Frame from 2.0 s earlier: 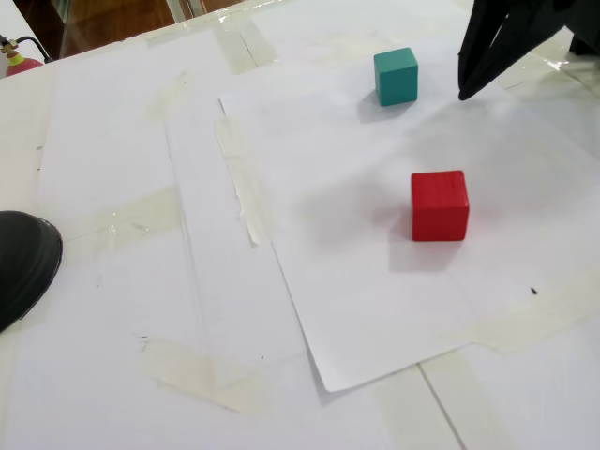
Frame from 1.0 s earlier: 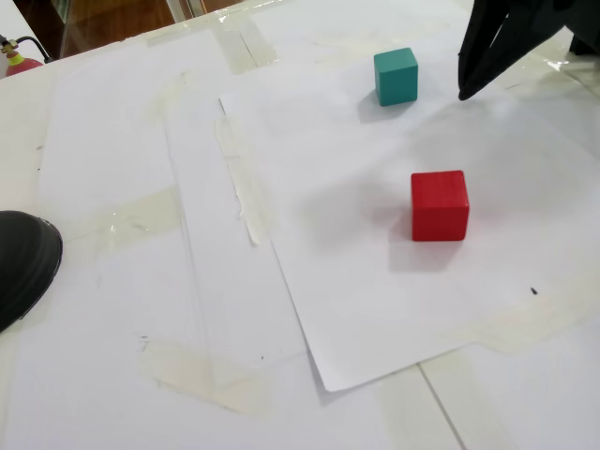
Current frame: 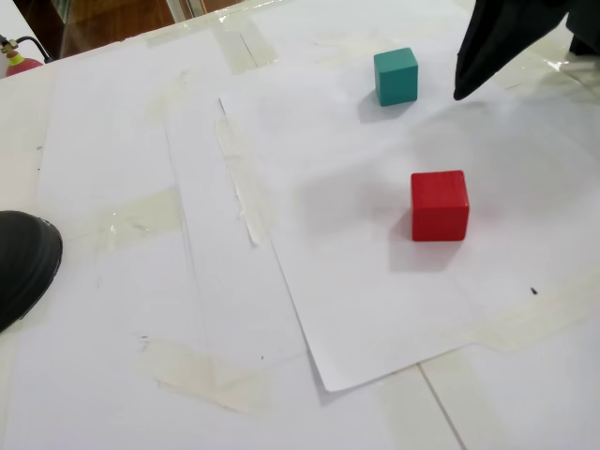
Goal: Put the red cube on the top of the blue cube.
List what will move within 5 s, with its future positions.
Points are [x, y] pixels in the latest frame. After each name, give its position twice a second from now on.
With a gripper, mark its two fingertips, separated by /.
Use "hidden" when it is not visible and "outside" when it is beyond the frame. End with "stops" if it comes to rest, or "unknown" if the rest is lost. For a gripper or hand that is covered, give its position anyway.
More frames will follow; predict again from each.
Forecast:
red cube: [440, 205] [440, 205] [440, 205] [440, 205] [440, 205] [440, 205] [440, 205] [440, 205] [439, 204] [439, 203] [487, 184]
gripper: [458, 97]/[458, 97] [435, 70]/[435, 70] [452, 14]/[452, 14] [470, 80]/[470, 80] [452, 129]/[452, 129] [451, 175]/[437, 145] [450, 225]/[432, 185] [445, 241]/[429, 202] [445, 252]/[432, 216] [442, 250]/[434, 226] [479, 219]/[469, 196]

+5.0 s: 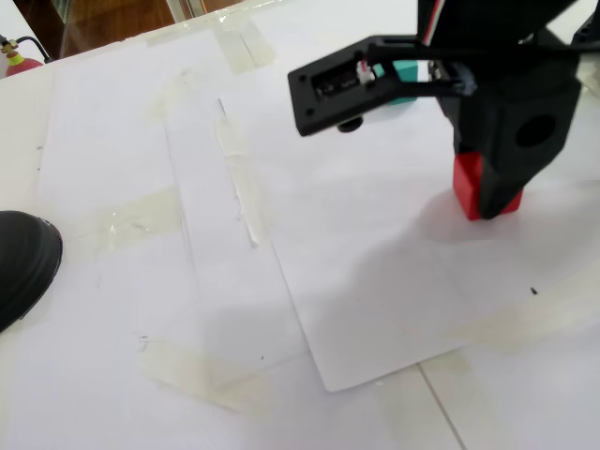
red cube: [487, 184] [447, 127] [389, 58] [374, 13] [392, 15] [397, 31] [397, 37] [392, 43] stops
gripper: [479, 219]/[469, 196] [447, 161]/[439, 141] [382, 92]/[377, 77] [366, 39]/[363, 26] [381, 46]/[379, 33] [385, 62]/[382, 49] [385, 68]/[382, 55] [385, 76]/[382, 64] [386, 83]/[382, 62] [379, 87]/[373, 56] [387, 51]/[381, 20]

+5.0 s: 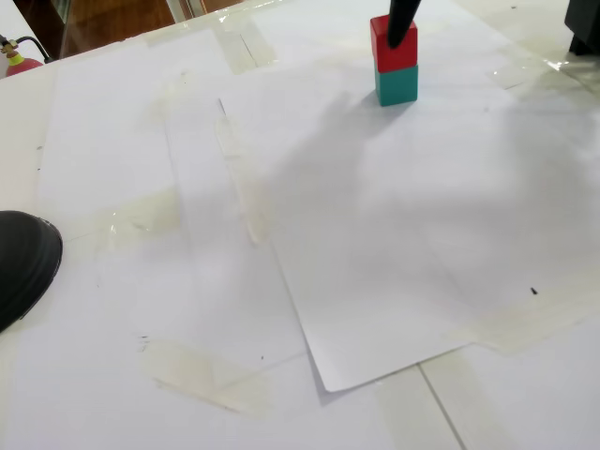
red cube: [394, 41] [394, 41] [394, 41] [408, 58] [423, 76] [428, 82] stops
teal cube: [396, 77] [396, 77] [396, 77] [414, 144] [432, 212] [439, 239] stops
gripper: [387, 51]/[381, 20] [420, 20]/[411, 5] [454, 6]/[454, 6] [459, 4]/[459, 4] [455, 2]/[455, 2] [444, 14]/[443, 13] [491, 24]/[462, 5] [511, 15]/outside [463, 24]/[425, 9] [446, 64]/[413, 47] [452, 87]/[420, 69]

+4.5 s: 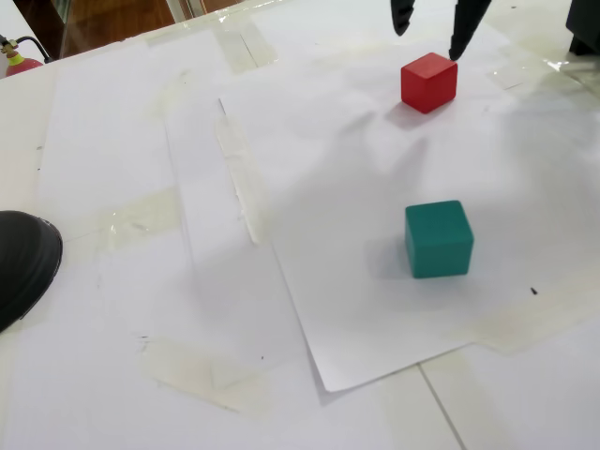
red cube: [428, 82] [428, 82] [428, 82] [430, 83] [435, 88] [436, 83] [428, 69] [442, 79] [450, 89] [444, 127] [447, 153]
gripper: [446, 64]/[413, 47] [452, 87]/[420, 69] [446, 104]/[414, 85] [448, 110]/[418, 92] [446, 111]/[427, 99] [449, 106]/[429, 96] [444, 94]/[419, 84] [461, 107]/[430, 95] [471, 120]/[440, 105] [463, 157]/[434, 139] [475, 193]/[449, 170]

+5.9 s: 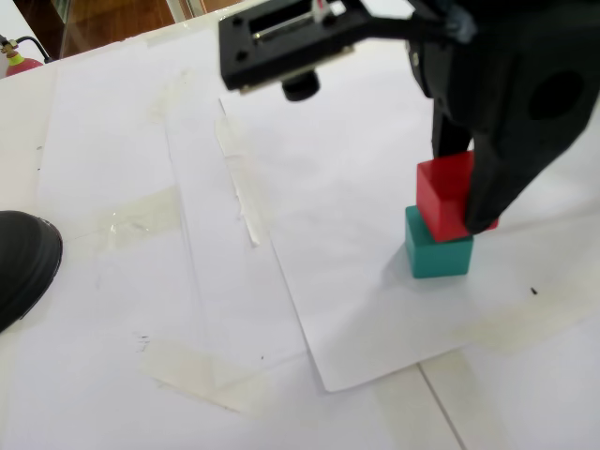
red cube: [457, 195] [448, 197] [438, 198] [429, 200] [432, 206] [435, 213] [433, 207] stops
gripper: [470, 231]/[456, 203] [464, 239]/[451, 210] [440, 233]/[430, 205] [438, 235]/[429, 207] [441, 240]/[431, 212] [448, 254]/[436, 225] [448, 248]/[430, 208] [440, 257]/[417, 205] [439, 257]/[409, 197] [474, 167]/[425, 121] outside

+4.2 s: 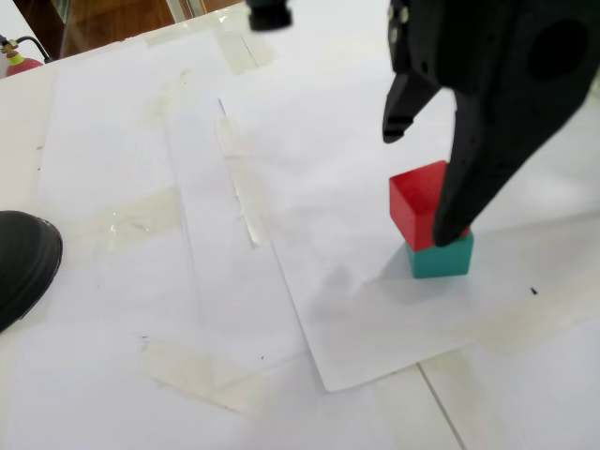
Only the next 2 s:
gripper: [437, 242]/[405, 183] [533, 74]/[464, 51] outside outside outside

